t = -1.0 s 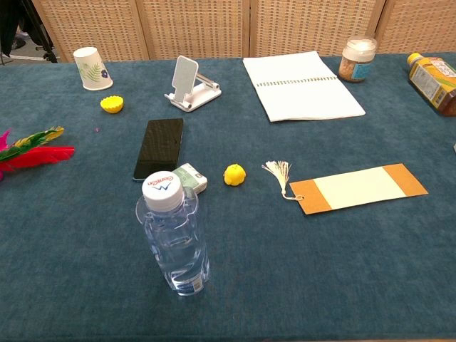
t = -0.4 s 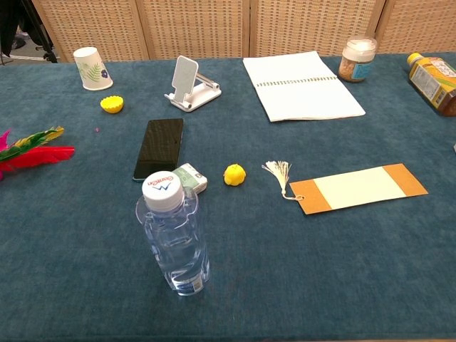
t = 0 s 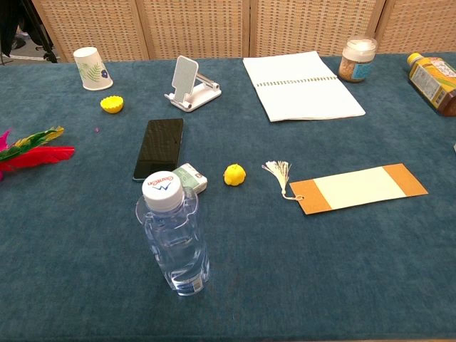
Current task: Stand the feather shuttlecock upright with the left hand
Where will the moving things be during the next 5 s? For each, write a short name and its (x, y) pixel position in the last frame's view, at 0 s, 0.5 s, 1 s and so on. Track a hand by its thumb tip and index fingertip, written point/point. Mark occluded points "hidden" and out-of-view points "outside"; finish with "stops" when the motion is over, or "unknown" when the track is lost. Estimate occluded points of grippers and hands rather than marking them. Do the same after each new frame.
left robot hand: outside outside outside outside outside outside outside (0, 138)/(6, 123) (3, 142)/(8, 127) (7, 146)/(13, 132) (8, 144)/(14, 134)

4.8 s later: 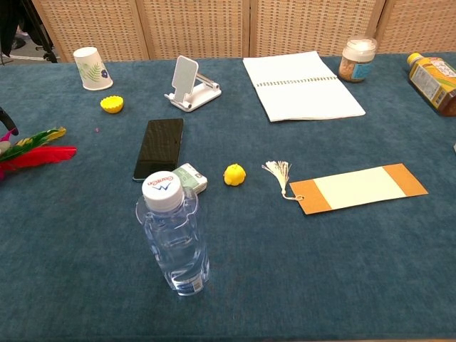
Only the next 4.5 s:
colorful feather shuttlecock: (23, 152) (21, 152) (21, 152) (17, 145) (18, 138) (33, 86) (19, 118) (21, 105) (25, 104) (31, 100)
left robot hand: (8, 145)/(16, 133) (7, 142)/(12, 137) (5, 137)/(11, 136) (2, 128)/(9, 131) (2, 119)/(9, 120) (2, 91)/(9, 87) (0, 114)/(3, 104) outside outside outside

